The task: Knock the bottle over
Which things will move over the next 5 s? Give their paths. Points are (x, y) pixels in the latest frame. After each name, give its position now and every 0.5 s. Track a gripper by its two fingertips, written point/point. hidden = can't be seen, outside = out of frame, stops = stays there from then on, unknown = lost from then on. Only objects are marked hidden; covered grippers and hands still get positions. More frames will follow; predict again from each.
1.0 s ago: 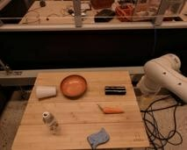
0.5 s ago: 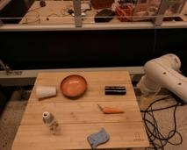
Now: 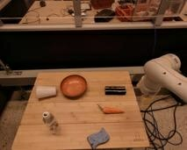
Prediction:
robot's right gripper: (144, 108)/(139, 87) (144, 108)/(139, 87) (138, 109)/(131, 88) (135, 110)/(127, 89) (127, 111)/(118, 89) (117, 111)/(107, 90) (112, 111)/(101, 90) (105, 113)/(93, 92) (98, 114)/(85, 94) (93, 115)/(78, 95) (89, 116)/(75, 97)

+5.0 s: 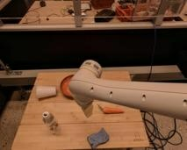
clear plastic bottle: (51, 123) (51, 123) (51, 123) (51, 123) (51, 123) (51, 123) (51, 123) (48, 123) (41, 123) (21, 125) (23, 124)
robot's right gripper: (89, 116)/(75, 97) (85, 114)/(74, 100) (79, 111)/(74, 105) (74, 111)/(73, 110) (71, 117)/(70, 116) (67, 122)/(66, 121) (61, 121)/(60, 120) (57, 119)/(56, 118) (51, 117)/(50, 116) (47, 117)/(46, 116) (44, 114)/(43, 113)

